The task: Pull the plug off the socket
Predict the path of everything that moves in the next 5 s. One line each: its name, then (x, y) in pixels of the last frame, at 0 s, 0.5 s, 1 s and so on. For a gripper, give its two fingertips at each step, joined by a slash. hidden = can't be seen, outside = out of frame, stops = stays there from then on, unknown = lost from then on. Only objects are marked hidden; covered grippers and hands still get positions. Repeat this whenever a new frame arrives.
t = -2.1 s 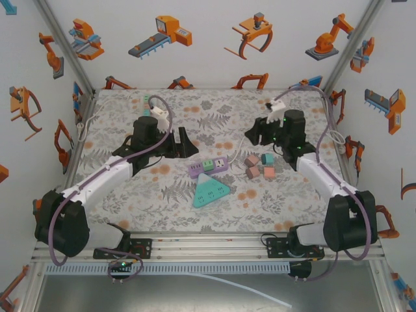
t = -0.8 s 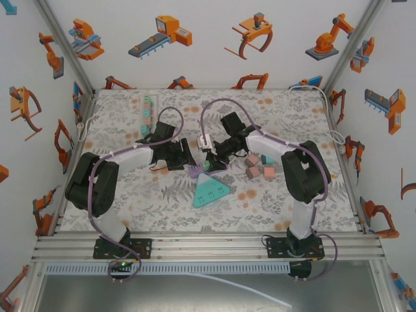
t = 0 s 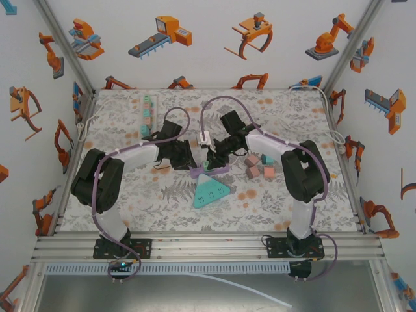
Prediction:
green cube plug: (208, 164) (208, 162) (203, 155) (217, 136) (248, 125) (256, 138) (251, 146) (251, 148) stops
robot's left gripper: (188, 160)/(195, 158) (187, 159)/(194, 157) (185, 158)/(194, 156) (179, 158)/(189, 156) (187, 142)/(198, 141) (182, 134)/(198, 137) (173, 132)/(192, 134) (168, 131)/(188, 132) (146, 133)/(168, 129) (134, 111)/(155, 108) (140, 111)/(160, 109)
robot's right gripper: (201, 164)/(201, 159) (200, 161)/(200, 156) (198, 154)/(197, 147) (212, 127)/(215, 122) (261, 111)/(265, 114) (263, 126)/(266, 130) (257, 134)/(260, 138) (256, 137)/(261, 142) (258, 120)/(266, 123) (238, 113)/(255, 111) (233, 116)/(252, 111)

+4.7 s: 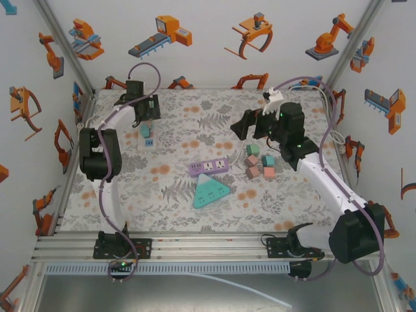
white power strip: (149, 122) (149, 122) (154, 126) (168, 131) (201, 140) (202, 145) stops
green cube plug: hidden hidden hidden (182, 108) (222, 131) (223, 137) stops
robot's left gripper: (138, 110)/(157, 107) (141, 108)/(159, 107) (145, 111)/(159, 111) (176, 114)/(186, 121) (215, 128)/(218, 142) (216, 137)/(218, 150) (217, 127)/(220, 146) (189, 104)/(202, 118) (142, 126)/(157, 119) (147, 134)/(158, 128) (158, 138)/(167, 133)
robot's right gripper: (235, 115)/(254, 111) (233, 116)/(251, 111) (236, 114)/(254, 107) (237, 115)/(256, 109) (239, 115)/(259, 109) (239, 117)/(259, 111) (240, 118)/(260, 109) (236, 117)/(251, 101) (223, 134)/(225, 116) (217, 139)/(216, 126) (215, 141)/(214, 133)

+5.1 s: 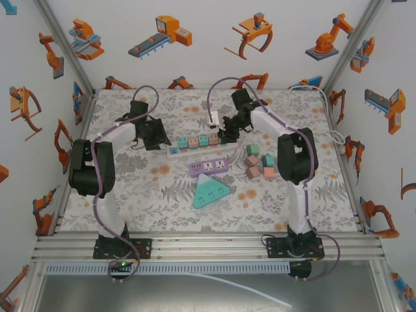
green cube plug: (224, 138) (224, 138) (223, 132) (234, 127) (245, 122) (269, 128) (276, 139) (269, 147) stops
robot's left gripper: (159, 139)/(168, 135) (164, 142)/(173, 139) (163, 142)/(172, 139) (163, 141)/(172, 139) (166, 118)/(176, 118) (190, 138)/(199, 147) (191, 140)/(201, 155) (190, 142)/(201, 156) (190, 141)/(201, 155) (185, 137)/(199, 150) (162, 129)/(178, 130)
robot's right gripper: (215, 141)/(214, 133) (215, 140)/(214, 134) (214, 134)/(213, 128) (214, 131)/(213, 125) (230, 111)/(234, 107) (281, 113)/(285, 116) (282, 129)/(285, 133) (271, 135)/(274, 139) (271, 134)/(278, 140) (275, 125)/(283, 130) (228, 119)/(238, 110)

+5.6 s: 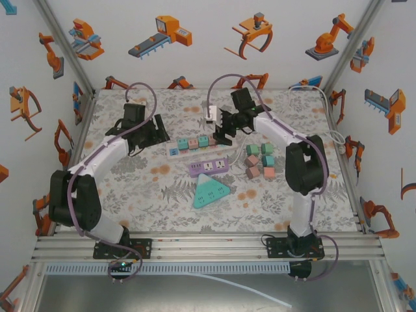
pink cube plug: (213, 140) (213, 140) (214, 140) (214, 140) (214, 138) (214, 135) (213, 132) (244, 135) (250, 150) (251, 168) (252, 187)
robot's left gripper: (152, 132)/(166, 128) (160, 138)/(170, 135) (165, 140)/(171, 138) (166, 141)/(174, 139) (166, 139)/(174, 138) (169, 139)/(176, 139) (168, 140)/(177, 140) (163, 128)/(172, 129) (180, 136)/(187, 142) (187, 140)/(193, 151) (187, 140)/(193, 151)
robot's right gripper: (209, 139)/(210, 124) (208, 140)/(208, 132) (207, 143)/(207, 135) (207, 142)/(207, 136) (206, 139)/(207, 133) (206, 137)/(207, 131) (206, 131)/(208, 125) (244, 116)/(248, 115) (256, 163)/(261, 165) (256, 177)/(260, 181) (253, 175)/(259, 181)

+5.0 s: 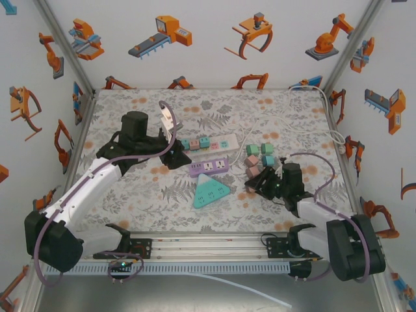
teal cube plug: (205, 142) (205, 142) (205, 142) (205, 142) (205, 142) (205, 142) (205, 143) (205, 143) (203, 138) (203, 136) (216, 128)
robot's left gripper: (187, 140)/(193, 151) (187, 141)/(194, 151) (182, 135)/(190, 145) (172, 128)/(184, 135) (160, 127)/(172, 127) (163, 136)/(173, 134) (167, 141)/(174, 140) (167, 142)/(174, 141) (167, 140)/(175, 140) (166, 141)/(174, 141) (174, 126)/(183, 129)
robot's right gripper: (253, 175)/(259, 181) (256, 174)/(265, 181) (258, 149)/(271, 151) (242, 129)/(253, 117) (213, 137)/(216, 120) (203, 147)/(202, 131) (200, 146)/(199, 138) (198, 144)/(197, 138) (196, 138)/(196, 132) (197, 136)/(196, 129) (212, 123)/(214, 118)

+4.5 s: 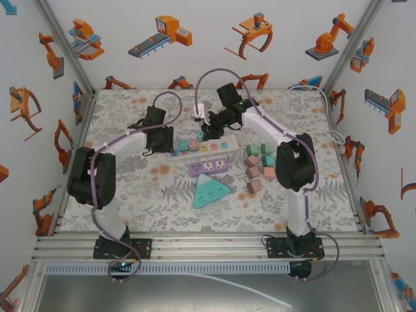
teal cube plug: (203, 136) (216, 128) (252, 134) (258, 151) (264, 169) (270, 187) stops
robot's left gripper: (166, 141)/(174, 141) (174, 126)/(182, 129) (199, 144)/(208, 158) (217, 154)/(224, 172) (224, 156)/(230, 175) (224, 155)/(230, 174) (223, 155)/(230, 174) (217, 149)/(227, 167) (184, 134)/(203, 142) (150, 140)/(171, 138) (151, 145)/(165, 141)
robot's right gripper: (197, 136)/(196, 129) (211, 124)/(214, 118) (254, 122)/(259, 122) (276, 156)/(281, 160) (274, 173)/(278, 177) (274, 173)/(281, 180) (275, 173)/(284, 182) (280, 148)/(291, 154) (236, 135)/(246, 126) (201, 145)/(203, 130) (189, 149)/(189, 137)

